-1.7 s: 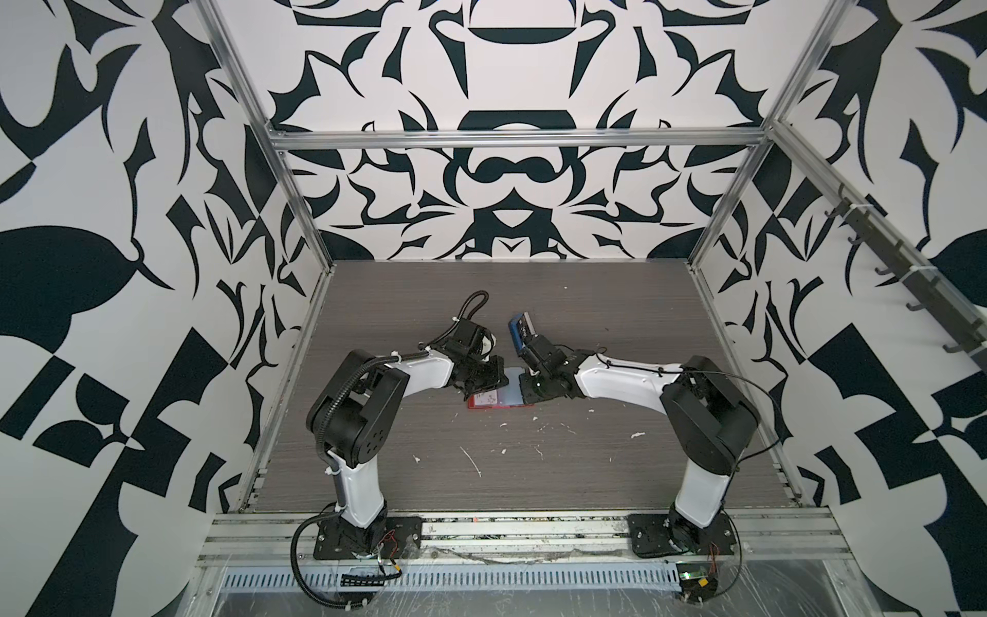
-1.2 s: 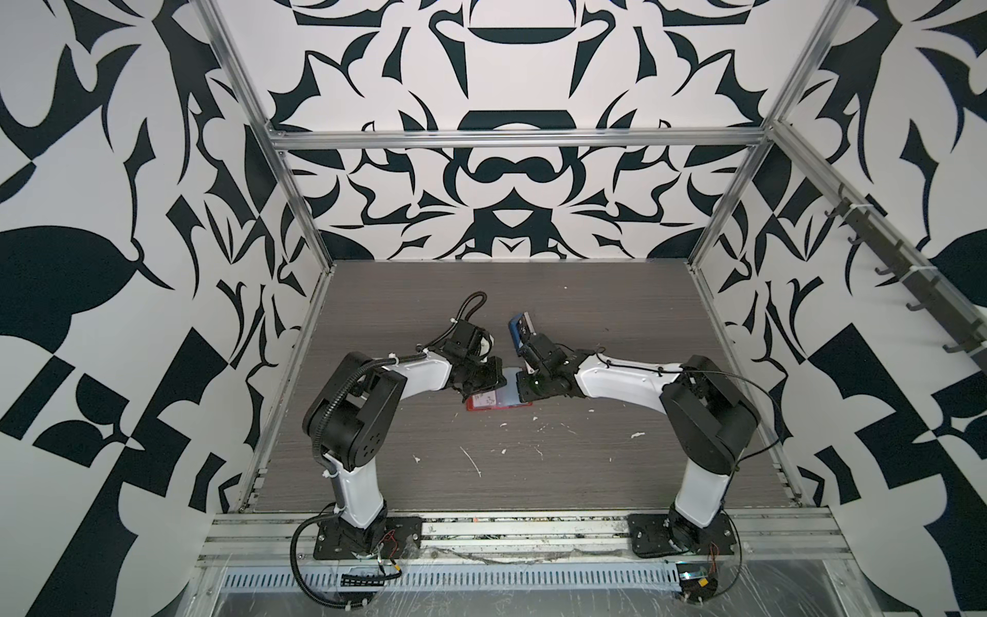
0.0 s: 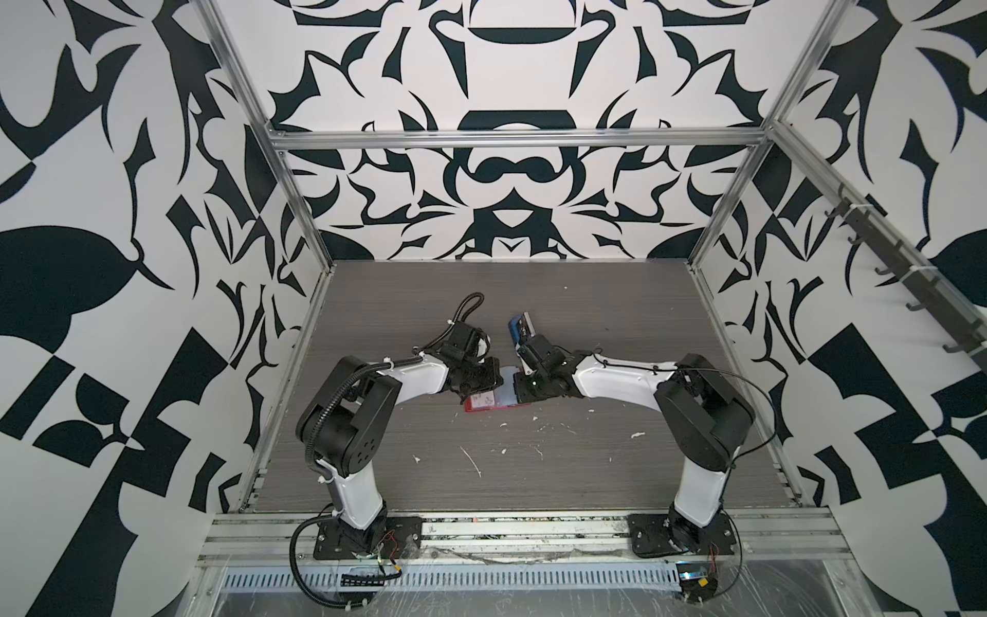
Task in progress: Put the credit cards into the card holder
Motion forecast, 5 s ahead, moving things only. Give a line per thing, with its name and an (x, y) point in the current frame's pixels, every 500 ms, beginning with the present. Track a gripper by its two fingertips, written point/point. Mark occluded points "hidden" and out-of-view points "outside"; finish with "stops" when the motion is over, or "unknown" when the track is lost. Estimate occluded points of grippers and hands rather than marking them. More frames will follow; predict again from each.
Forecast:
left gripper: (500, 384)/(501, 379) (491, 381)/(494, 374) (482, 379)/(486, 370) (481, 390)/(484, 382) (491, 369)/(494, 362) (501, 343)/(506, 337) (507, 331)/(511, 325) stops
right gripper: (518, 401)/(514, 379) (509, 399)/(504, 383) (498, 397)/(492, 387) (499, 398)/(493, 389) (515, 371)/(510, 358) (533, 339)/(530, 322) (528, 329)/(525, 316) stops

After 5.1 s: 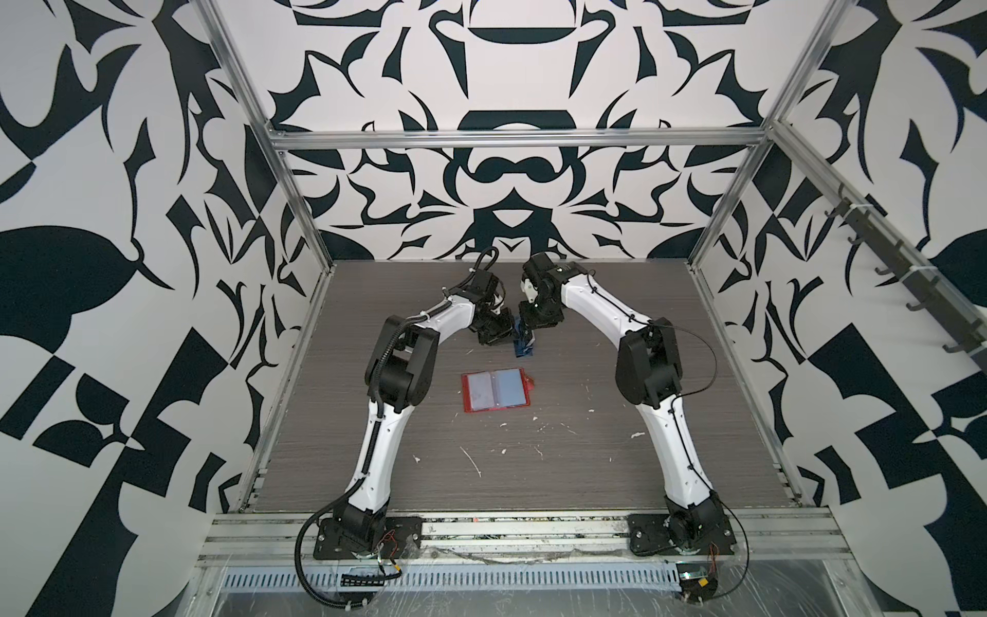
black credit card: (526, 329) (526, 329) (526, 329) (526, 329) (526, 328) (526, 327) (526, 325) (527, 320) (532, 319) (537, 332) (527, 372)
left gripper: (512, 335)/(517, 329) (512, 335)/(517, 329) (512, 335)/(517, 329) (512, 335)/(517, 329) (512, 335)/(517, 329) (512, 335)/(517, 329) (512, 335)/(517, 329) (512, 335)/(517, 329) (512, 334)/(516, 328) (506, 339)/(510, 333) (489, 364)/(494, 358)
right gripper: (524, 327)/(521, 318) (524, 327)/(520, 318) (524, 327)/(520, 318) (524, 327)/(520, 318) (522, 325)/(519, 319) (521, 324)/(518, 319) (523, 322)/(520, 318) (526, 320)/(523, 316) (532, 319)/(529, 315) (541, 328)/(539, 323) (528, 362)/(526, 358)

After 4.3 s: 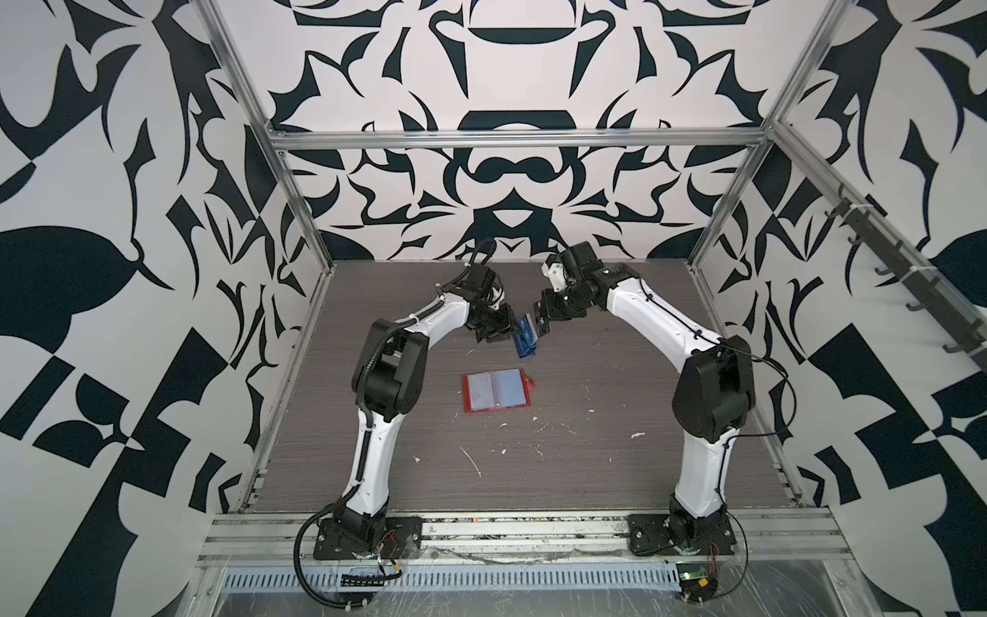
black credit card: (540, 319) (532, 359) (517, 379) (509, 387) (507, 389) (505, 389) stops
left gripper: (510, 332)/(515, 325) (496, 353)/(500, 347) (473, 380)/(477, 374) (466, 392)/(469, 386) stops
right gripper: (544, 316)/(543, 312) (534, 350)/(532, 346) (517, 371)/(515, 367) (510, 379)/(509, 375) (510, 381)/(509, 376) (507, 381)/(505, 376) (502, 381)/(501, 376) stops

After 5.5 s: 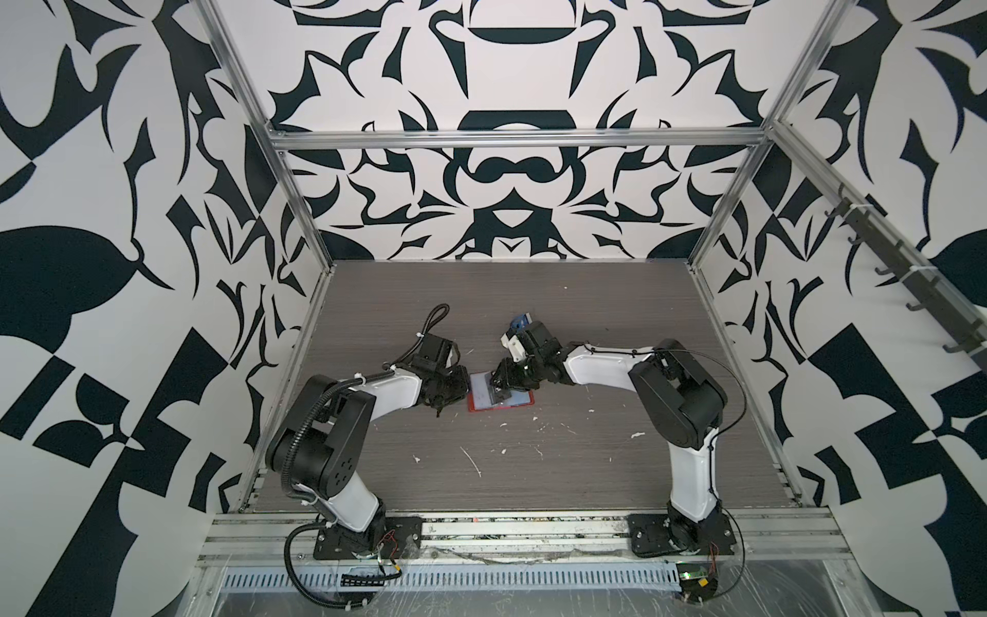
left gripper: (467, 395)/(470, 389) (469, 395)/(472, 389) (469, 395)/(472, 389) (470, 396)/(473, 390) (470, 396)/(473, 390) (470, 396)/(473, 390) (470, 396)/(473, 390) (471, 394)/(474, 387) (482, 382)/(486, 375) (506, 390)/(509, 384) (507, 389)/(510, 384)
right gripper: (493, 384)/(492, 379) (492, 390)/(489, 383) (497, 389)/(494, 381) (504, 387)/(501, 378) (509, 388)/(506, 380) (506, 392)/(503, 386) (502, 394)/(499, 387) (507, 395)/(504, 388) (517, 394)/(514, 387) stops

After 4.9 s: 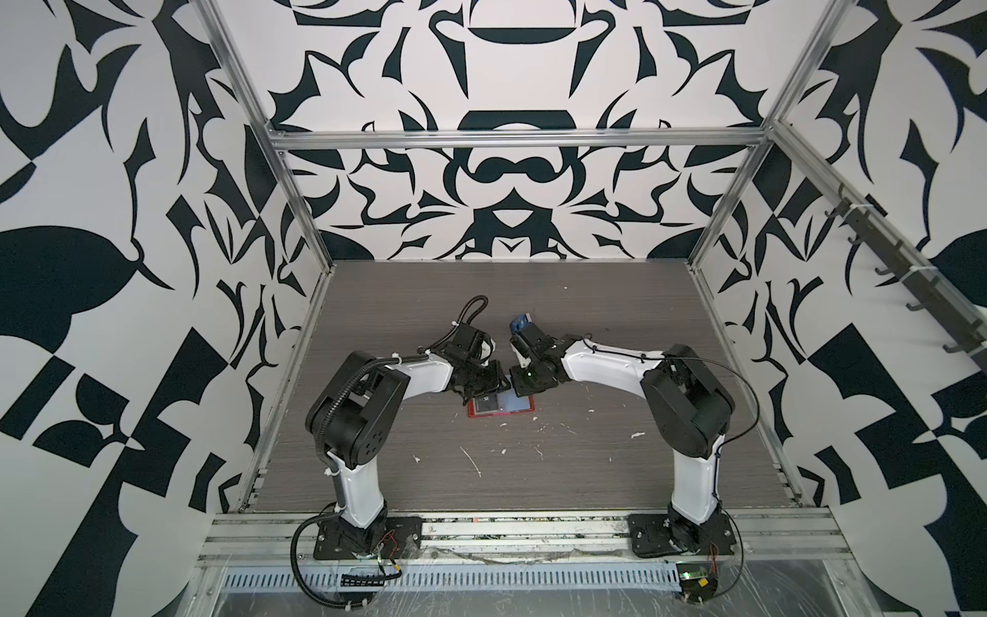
left gripper: (507, 389)/(510, 384) (505, 388)/(508, 383) (503, 386)/(506, 381) (497, 385)/(500, 379) (484, 384)/(487, 375) (484, 390)/(487, 382) (491, 376)/(494, 369) (504, 340)/(509, 333) (508, 332)/(513, 326) stops
right gripper: (517, 395)/(512, 383) (519, 395)/(515, 378) (524, 396)/(520, 376) (513, 395)/(508, 380) (500, 399)/(496, 390) (512, 389)/(505, 379) (524, 369)/(517, 357) (535, 337)/(532, 322) (531, 331)/(528, 318) stops

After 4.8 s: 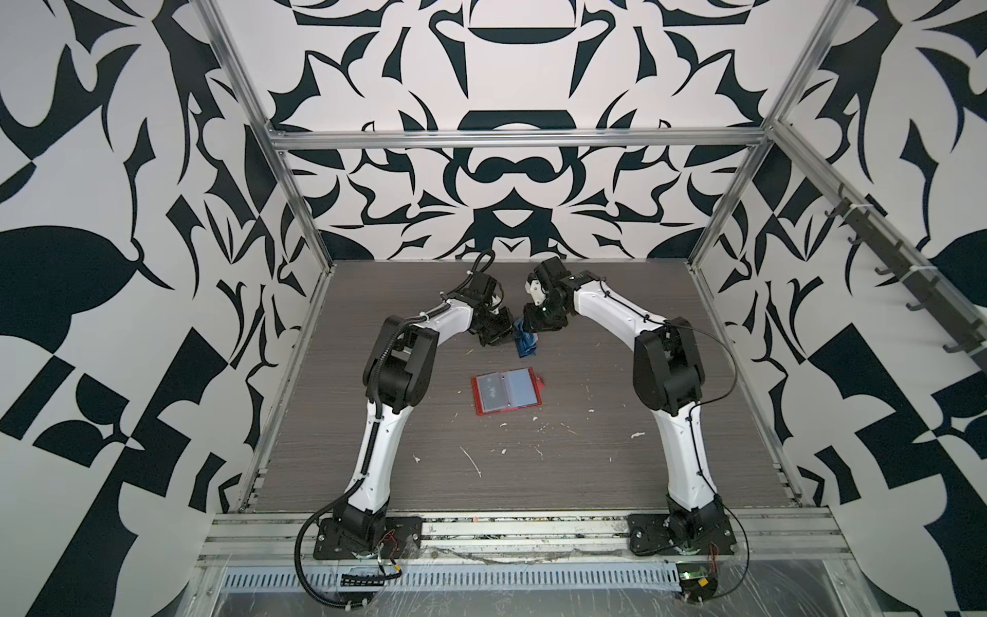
right gripper: (526, 330)/(523, 321) (527, 332)/(524, 322) (527, 332)/(524, 324) (527, 332)/(524, 325) (527, 332)/(524, 325) (529, 330)/(526, 325) (530, 328)/(527, 323) (532, 327)/(529, 322) (537, 325)/(534, 321) (542, 324)/(539, 320) (544, 339)/(542, 334)

